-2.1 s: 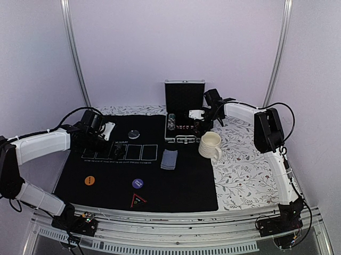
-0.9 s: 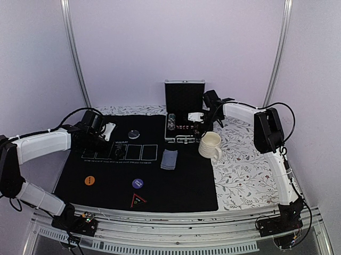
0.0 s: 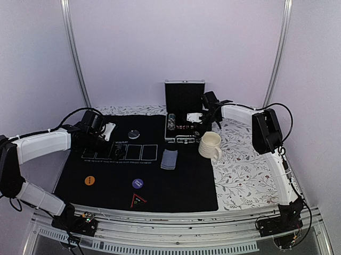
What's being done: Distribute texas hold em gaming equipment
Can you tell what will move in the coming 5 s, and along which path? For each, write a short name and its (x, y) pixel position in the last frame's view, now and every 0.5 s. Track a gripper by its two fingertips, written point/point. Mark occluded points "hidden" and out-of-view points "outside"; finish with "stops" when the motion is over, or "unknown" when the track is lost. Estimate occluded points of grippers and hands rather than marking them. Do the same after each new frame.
red and black poker chip stack: (197, 126) (197, 125) (193, 101) (165, 131) (158, 170) (162, 183) (165, 190) (166, 191) (166, 191) (168, 189) (168, 189)
blue-green poker chip stack: hidden hidden (193, 97) (166, 128) (158, 166) (162, 178) (164, 186) (165, 187) (166, 186) stops
left gripper: (123, 156)/(126, 147) (123, 156)/(126, 147) (124, 153)/(127, 143) (129, 155)/(132, 146) (144, 178)/(146, 164) (150, 189)/(155, 166) (149, 192)/(155, 168) (149, 193)/(155, 170) (152, 194)/(159, 172) (163, 197)/(169, 178) (167, 196)/(172, 179)
right gripper: (197, 129)/(198, 122) (196, 128)/(197, 120) (192, 104)/(193, 97) (164, 133)/(164, 126) (158, 173)/(156, 165) (162, 185)/(160, 177) (165, 193)/(163, 185) (166, 194)/(164, 186) (166, 193)/(164, 185) (168, 192)/(166, 184) (168, 191)/(166, 184)

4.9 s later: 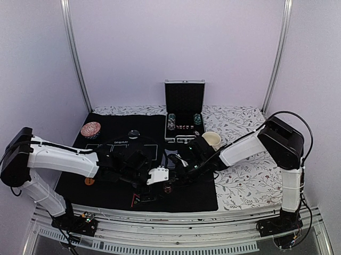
red and black poker chip stack: (168, 189) (168, 188) (169, 188) (170, 187) (172, 186) (171, 186) (171, 186) (172, 186) (170, 185) (162, 182) (136, 171)
left gripper: (167, 197)/(172, 178) (170, 193)/(173, 180) (173, 191)/(174, 181) (174, 190)/(174, 182) (174, 190)/(175, 182) (174, 190)/(175, 182) (174, 191)/(175, 182) (175, 189)/(175, 182) (173, 188)/(173, 182) (163, 186)/(166, 180) (136, 174)/(140, 170)
right gripper: (168, 191)/(166, 184) (168, 191)/(166, 183) (169, 190)/(167, 182) (171, 189)/(169, 179) (177, 186)/(174, 174) (184, 181)/(181, 168) (189, 172)/(188, 162) (193, 169)/(192, 160) (196, 167)/(195, 158) (200, 165)/(200, 157) (201, 165)/(201, 157)

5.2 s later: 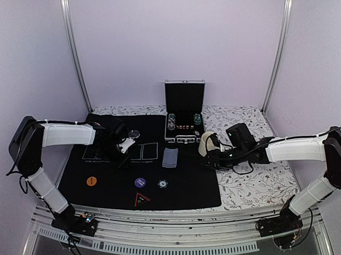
red and black poker chip stack: (126, 167) (103, 161) (85, 159) (78, 170) stops
left gripper: (126, 170)/(130, 165) (101, 164)/(107, 160) (82, 161)/(89, 158) (75, 173)/(82, 170) (74, 175)/(82, 171) (74, 174)/(85, 166) (96, 141)/(95, 131) (150, 176)/(155, 166) (161, 188)/(171, 181) (160, 187)/(170, 180) (159, 186)/(168, 180)
right gripper: (201, 165)/(201, 157) (201, 165)/(201, 157) (201, 165)/(201, 157) (201, 163)/(202, 156) (202, 163)/(202, 155) (202, 161)/(202, 155) (203, 159)/(202, 155) (206, 156)/(206, 153) (210, 154)/(210, 151) stops

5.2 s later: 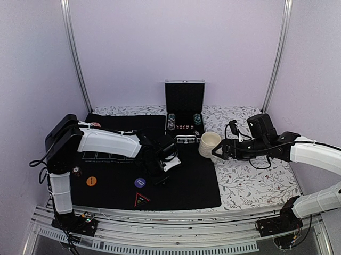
blue-green poker chip stack: (163, 184) (163, 184) (163, 184) (163, 184) (164, 184) (166, 184) (168, 185) (170, 185) (170, 185) (168, 184) (166, 184)
left gripper: (159, 186)/(168, 181) (159, 185)/(167, 180) (159, 187)/(167, 181) (160, 188)/(170, 181) (162, 188)/(171, 181) (163, 188)/(173, 181) (166, 188)/(176, 181) (168, 188)/(177, 181) (168, 188)/(177, 181) (166, 187)/(175, 181) (164, 186)/(173, 181)

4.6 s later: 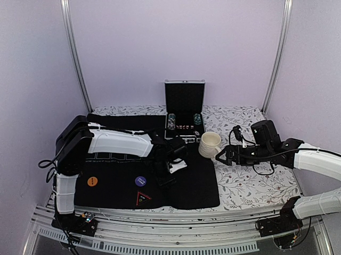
blue-green poker chip stack: (167, 184) (166, 184) (165, 183) (163, 180) (143, 171) (116, 162) (83, 156) (79, 158) (76, 160) (74, 161) (74, 161)
left gripper: (165, 186)/(174, 181) (163, 186)/(172, 181) (162, 185)/(171, 180) (160, 182)/(168, 178) (139, 173)/(146, 169) (113, 164)/(119, 160) (80, 158)/(86, 154) (74, 160)/(83, 152) (68, 161)/(81, 151) (69, 159)/(82, 146) (90, 145)/(95, 135)
right gripper: (215, 158)/(215, 156) (215, 158)/(215, 156) (215, 158)/(215, 156) (216, 158)/(216, 155) (216, 158)/(216, 155) (215, 158)/(215, 155) (215, 158)/(215, 156) (216, 157)/(216, 155) (217, 156)/(217, 154) (217, 149)/(217, 146) (215, 120)/(215, 117)

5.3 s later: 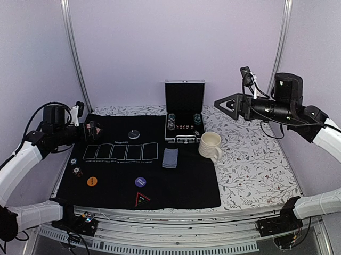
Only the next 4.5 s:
left gripper: (101, 138)/(101, 129) (108, 144)/(109, 135) (113, 144)/(114, 136) (117, 144)/(119, 136) (117, 146)/(119, 138) (118, 148)/(120, 141) stops
right gripper: (215, 105)/(215, 102) (184, 109)/(184, 105) (189, 115)/(189, 109) (194, 120)/(194, 112) (195, 123)/(195, 115) (195, 127)/(196, 118) stops

